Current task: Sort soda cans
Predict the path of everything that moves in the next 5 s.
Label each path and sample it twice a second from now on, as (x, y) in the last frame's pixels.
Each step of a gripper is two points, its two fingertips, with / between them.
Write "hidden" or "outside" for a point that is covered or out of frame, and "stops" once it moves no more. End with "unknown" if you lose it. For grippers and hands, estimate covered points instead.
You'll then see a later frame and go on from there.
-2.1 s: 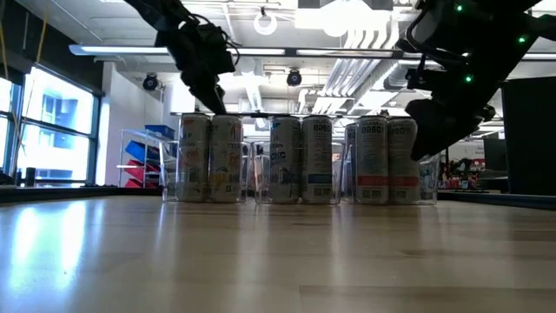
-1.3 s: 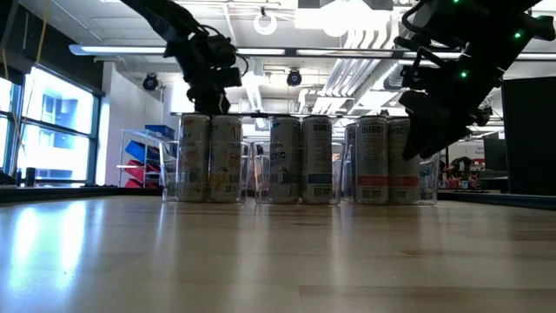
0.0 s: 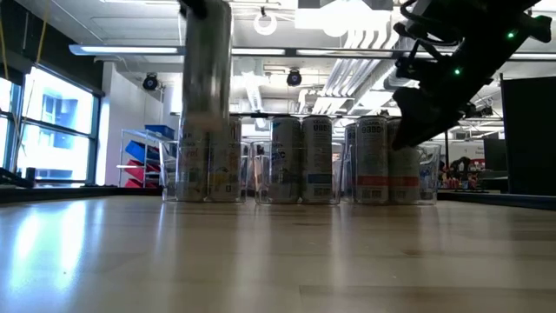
white Celsius can with yellow band: (207, 63) (213, 90) (219, 117) (225, 143) stops
white Celsius can with fruit print: hidden hidden hidden hidden hidden hidden hidden hidden hidden (224, 81) (202, 55)
robot's left gripper: (218, 21)/(207, 2) (231, 91)/(224, 80) (220, 51)/(207, 21) (205, 84)/(220, 82) (208, 138)/(225, 140) (199, 155)/(220, 157) (197, 173)/(217, 178) (206, 178)/(221, 181) (223, 114)/(236, 114) (235, 26)/(245, 24) (222, 27)/(228, 19)
robot's right gripper: (393, 149)/(409, 147) (385, 137)/(399, 137) (383, 135)/(397, 135) (364, 128)/(380, 127) (365, 132)/(383, 130) (365, 133)/(383, 132) (364, 132)/(381, 131) (364, 132)/(381, 130) (364, 129)/(381, 128) (367, 70)/(381, 77) (353, 19)/(362, 35)

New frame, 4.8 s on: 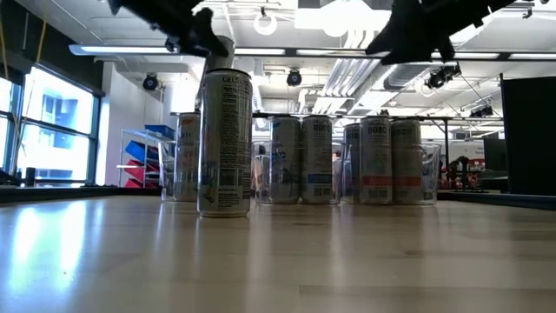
white Celsius can with fruit print: (214, 76) (185, 22) (87, 48) (98, 118) (105, 137) (96, 136) (99, 136) (135, 105) (172, 73) (201, 47) hidden
robot's left gripper: (217, 45)/(227, 43) outside outside (118, 61)/(110, 52) (119, 79)/(116, 73) (118, 81)/(105, 67) (124, 51)/(105, 29) (139, 69)/(124, 50) outside (209, 30)/(216, 22) (241, 101)/(246, 95)
robot's right gripper: (366, 54)/(381, 63) outside outside outside outside outside outside outside outside outside/(331, 0) outside/(331, 3)

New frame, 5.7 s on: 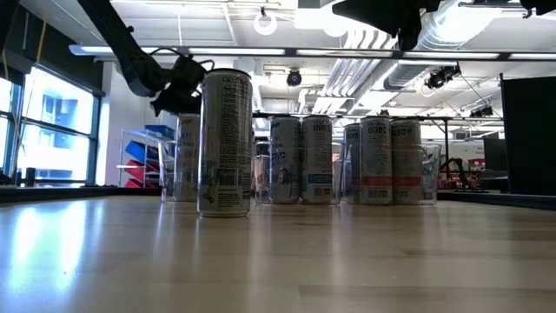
white Celsius can with yellow band: (225, 143) (225, 143) (225, 143) (225, 143) (225, 143) (225, 143) (232, 144) (239, 144) (249, 143) (255, 143) (257, 143)
robot's left gripper: (250, 128)/(254, 123) (248, 128)/(254, 122) (246, 121)/(251, 118) (246, 118)/(251, 114) (237, 52)/(238, 40) outside (177, 61)/(145, 39) (210, 93)/(195, 78) (235, 95)/(231, 81) (248, 79)/(248, 66) (257, 80)/(250, 68)

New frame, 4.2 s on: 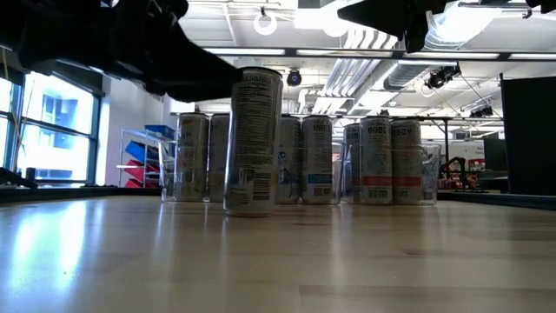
white Celsius can with yellow band: (253, 142) (256, 143) (257, 143) (268, 142) (251, 109) (208, 50) (203, 103) hidden hidden hidden hidden
robot's left gripper: (243, 75)/(241, 59) (252, 80)/(249, 69) (259, 77)/(253, 64) (285, 75)/(281, 65) (274, 60)/(269, 45) outside (203, 57)/(215, 58) (207, 96)/(218, 96) (206, 107)/(215, 105) stops
robot's right gripper: outside/(336, 12) outside/(336, 12) outside/(336, 12) outside/(337, 17) outside/(337, 20) outside/(337, 20) outside/(336, 22) stops

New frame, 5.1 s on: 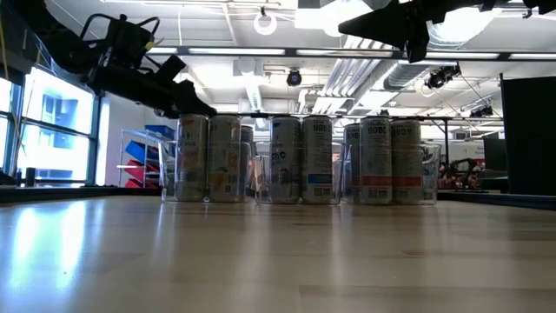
robot's left gripper: (207, 108)/(216, 107) (205, 102)/(216, 99) (199, 113)/(210, 111) (204, 115)/(213, 112) (205, 118)/(213, 114) (199, 99)/(209, 96) (209, 85)/(218, 80) (230, 109)/(239, 104) (200, 82)/(204, 74) (157, 56)/(156, 44) (147, 60)/(146, 46)
robot's right gripper: outside/(337, 26) outside/(337, 26) outside/(334, 34) (325, 4)/(335, 37) (326, 3)/(336, 37) (327, 4)/(336, 38) (327, 7)/(336, 40) (324, 12)/(335, 44) outside (389, 40)/(389, 46) (429, 46)/(428, 47)

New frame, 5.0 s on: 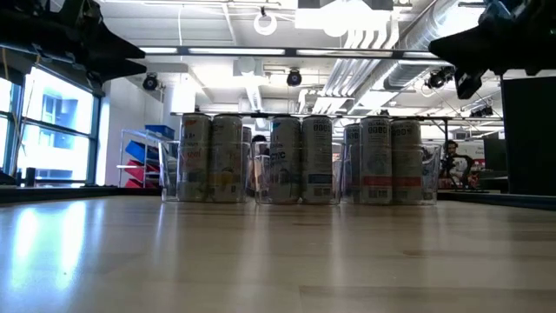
robot's left gripper: (147, 60)/(146, 46) (154, 47)/(149, 32) (150, 47)/(142, 34) (147, 65)/(136, 51) (137, 58)/(120, 42) (131, 57)/(112, 39) stops
robot's right gripper: (429, 46)/(428, 47) (442, 45)/(441, 47) (433, 89)/(432, 91) (434, 90)/(433, 91) (434, 90)/(433, 91) (434, 90)/(433, 91) (434, 90)/(433, 91) (481, 59)/(478, 60) (446, 73)/(445, 73) stops

